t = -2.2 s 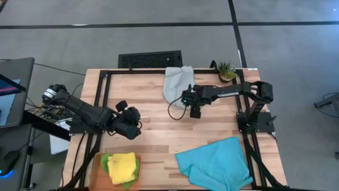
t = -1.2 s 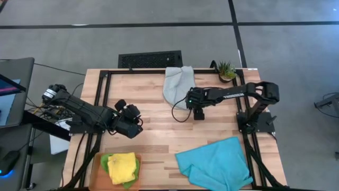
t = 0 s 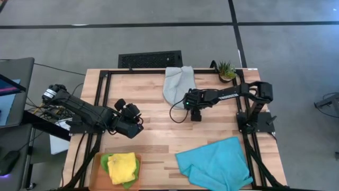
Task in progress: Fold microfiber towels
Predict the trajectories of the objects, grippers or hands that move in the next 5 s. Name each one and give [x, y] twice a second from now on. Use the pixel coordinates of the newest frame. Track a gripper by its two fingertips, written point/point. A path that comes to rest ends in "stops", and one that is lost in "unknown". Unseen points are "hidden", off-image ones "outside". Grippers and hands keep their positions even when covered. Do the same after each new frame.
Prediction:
robot's left gripper: [138, 110]/[141, 114] [138, 110]/[141, 114] [138, 110]/[141, 114] [139, 111]/[141, 114] [155, 110]/[155, 114] [179, 103]/[179, 107] [183, 96]/[184, 100] [186, 99]/[186, 103] [180, 98]/[180, 102] [179, 99]/[179, 102] [176, 99]/[176, 99]
robot's right gripper: [194, 110]/[194, 103] [198, 109]/[198, 102] [197, 108]/[197, 105] [196, 104]/[196, 104] [198, 92]/[198, 92] [201, 88]/[201, 88] stops

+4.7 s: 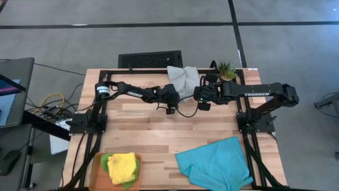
light grey microfiber towel: [183, 84] [183, 84] [182, 83] [179, 81] [176, 73] [175, 75] [174, 69] [172, 80] [172, 94] [172, 103] [174, 114]
robot's left gripper: [178, 99]/[178, 102] [174, 98]/[174, 98] [167, 93]/[167, 93] [158, 81]/[158, 81] [154, 60]/[154, 60] [149, 58]/[149, 58] [146, 49]/[146, 49] [144, 69]/[144, 69] [146, 93]/[146, 93] [143, 107]/[143, 107] [133, 128]/[133, 128]
robot's right gripper: [201, 89]/[201, 88] [201, 89]/[202, 89] [202, 89]/[202, 89] [202, 84]/[202, 84] [203, 65]/[203, 65] [204, 61]/[204, 60] [202, 54]/[202, 54] [198, 68]/[199, 68] [201, 90]/[201, 90] [199, 105]/[199, 105] [205, 117]/[205, 117]

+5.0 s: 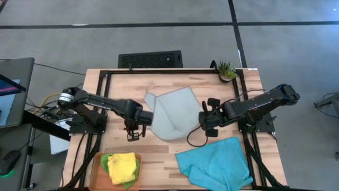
light grey microfiber towel: [174, 114] [175, 114] [175, 114] [175, 114] [175, 114] [175, 114] [175, 114] [175, 114] [173, 116] [171, 115] [167, 109]
robot's left gripper: [133, 128]/[133, 128] [143, 133]/[143, 133] [148, 131]/[148, 133] [152, 130]/[153, 132] [153, 127]/[154, 129] [153, 129]/[155, 131] [157, 131]/[158, 133] [158, 133]/[158, 133] [155, 138]/[155, 138] [157, 134]/[157, 134] [153, 123]/[153, 123]
robot's right gripper: [205, 117]/[205, 117] [205, 119]/[205, 119] [205, 119]/[205, 119] [205, 119]/[205, 119] [205, 119]/[205, 119] [205, 119]/[205, 119] [205, 119]/[205, 119] [205, 119]/[205, 119] [205, 116]/[205, 116] [197, 105]/[197, 105] [195, 91]/[195, 91]

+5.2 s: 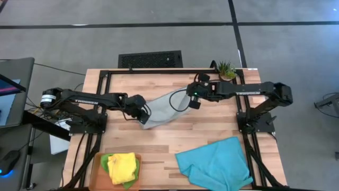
robot's left gripper: [147, 116]/[147, 116] [142, 113]/[142, 113] [140, 110]/[141, 110] [138, 107]/[142, 110] [140, 119]/[141, 124] [145, 123]/[146, 129] [144, 116]/[145, 121] [145, 110]/[146, 115] [144, 109]/[145, 114] [146, 108]/[146, 109] [144, 102]/[144, 102]
robot's right gripper: [192, 89]/[192, 88] [189, 85]/[189, 85] [188, 84]/[189, 82] [188, 85]/[190, 79] [187, 95]/[189, 88] [187, 96]/[188, 89] [188, 96]/[189, 90] stops

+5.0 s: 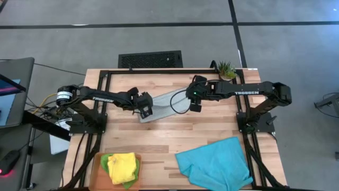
robot's left gripper: [144, 102]/[144, 102] [143, 103]/[143, 103] [143, 103]/[143, 103] [145, 104]/[145, 104] [146, 103]/[146, 103] [149, 102]/[149, 102] [146, 103]/[146, 103] [146, 100]/[146, 100] [144, 101]/[144, 101] [139, 105]/[139, 105] [136, 107]/[138, 109]
robot's right gripper: [190, 97]/[191, 91] [179, 101]/[179, 94] [165, 106]/[165, 100] [157, 110]/[156, 104] [154, 108]/[154, 102] [156, 105]/[156, 99] [159, 104]/[159, 98] [159, 106]/[160, 100] [163, 98]/[163, 96] [162, 96]/[162, 95] [162, 99]/[162, 96]

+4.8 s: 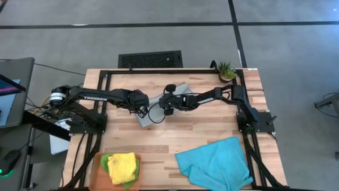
light grey microfiber towel: [164, 105] [164, 105] [164, 105] [164, 105] [164, 105] [163, 105] [163, 105] [166, 104] [171, 101] [176, 99] [177, 98]
robot's left gripper: [137, 105]/[138, 106] [135, 105]/[138, 108] [137, 105]/[140, 109] [144, 119]/[146, 123] [145, 124]/[146, 128] [142, 122]/[143, 127] [142, 125]/[142, 125] [145, 117]/[145, 117] [155, 102]/[155, 102] [169, 97]/[169, 97] [184, 89]/[184, 89]
robot's right gripper: [162, 97]/[162, 96] [161, 99]/[161, 94] [168, 89]/[169, 82] [181, 102]/[182, 96] [180, 108]/[180, 101] [180, 108]/[180, 101] [180, 108]/[181, 101] [186, 106]/[187, 99] [194, 100]/[196, 94] [200, 98]/[203, 91] [206, 98]/[209, 91]

